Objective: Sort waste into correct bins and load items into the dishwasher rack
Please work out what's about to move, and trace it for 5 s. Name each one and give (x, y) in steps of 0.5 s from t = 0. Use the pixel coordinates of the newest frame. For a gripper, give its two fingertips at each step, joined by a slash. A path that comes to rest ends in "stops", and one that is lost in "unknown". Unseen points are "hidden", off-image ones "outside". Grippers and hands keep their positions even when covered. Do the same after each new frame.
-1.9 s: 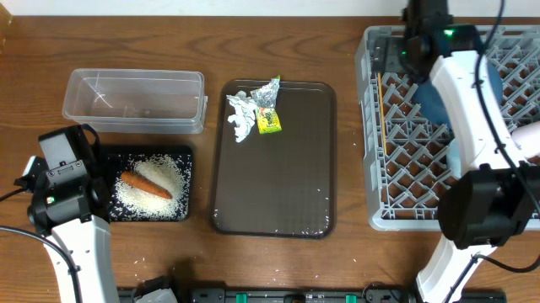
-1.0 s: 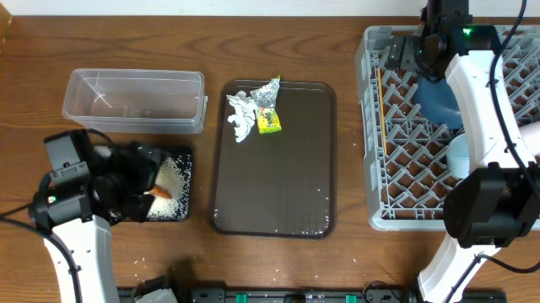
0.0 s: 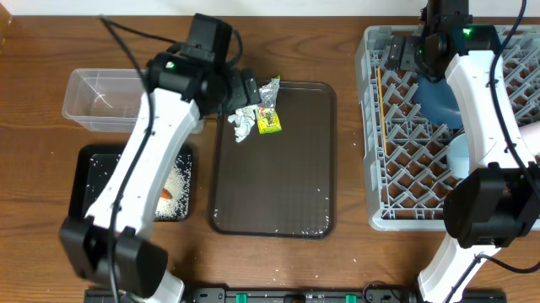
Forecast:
small crumpled white napkin: (241, 103) (241, 103) hidden hidden hidden hidden hidden (169, 120) stops
left gripper: (214, 103)/(250, 98) (227, 101)/(259, 97) (229, 102)/(256, 100) (233, 103)/(252, 103) (234, 94)/(240, 94) (201, 74)/(208, 74) (164, 83)/(180, 80) (171, 102)/(200, 95) (210, 113)/(236, 110) (239, 120)/(251, 120) (209, 108)/(216, 108)

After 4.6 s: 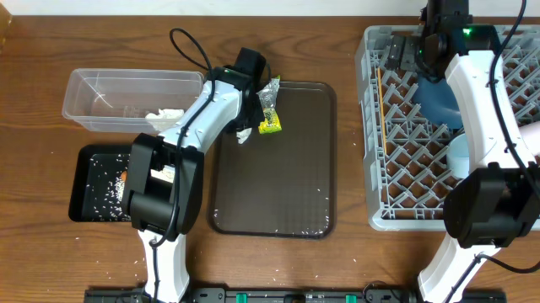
crumpled white napkin: (243, 123) hidden hidden hidden (166, 97) stops
left gripper: (241, 120)/(248, 120) (201, 104)/(209, 104) (161, 88)/(169, 88) (196, 96)/(218, 94) (240, 112)/(271, 108) (257, 117)/(272, 115) (260, 112)/(268, 111) (222, 102)/(237, 97) (195, 95)/(223, 87) (244, 100)/(272, 98) (262, 103)/(287, 108)

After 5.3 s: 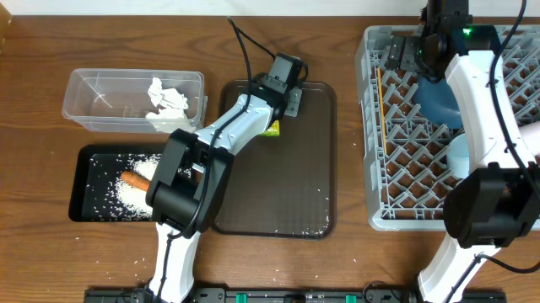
yellow and silver wrapper: (271, 110) (251, 63) (143, 98) (133, 114) stops
left gripper: (272, 105)/(278, 107) (243, 55)/(249, 56) (136, 88)/(144, 90) (110, 103)/(144, 88) (115, 183)/(147, 165) (123, 189)/(160, 215) (135, 168)/(179, 189) (148, 177)/(205, 177) (146, 175)/(198, 174) (144, 173)/(193, 172) (143, 172)/(193, 172)

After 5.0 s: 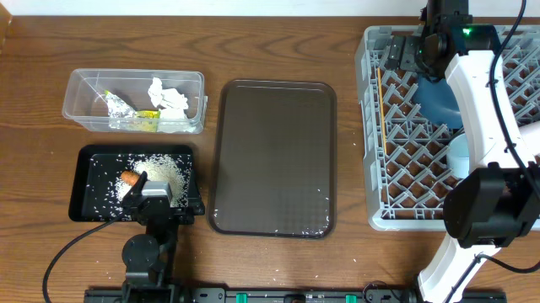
right gripper: (398, 59)/(447, 64) (398, 59)/(447, 64) (397, 58)/(447, 63) (393, 53)/(448, 60) (393, 70)/(452, 76) (389, 127)/(444, 129) (395, 150)/(447, 153) (405, 162)/(454, 167) (410, 169)/(457, 175) stops

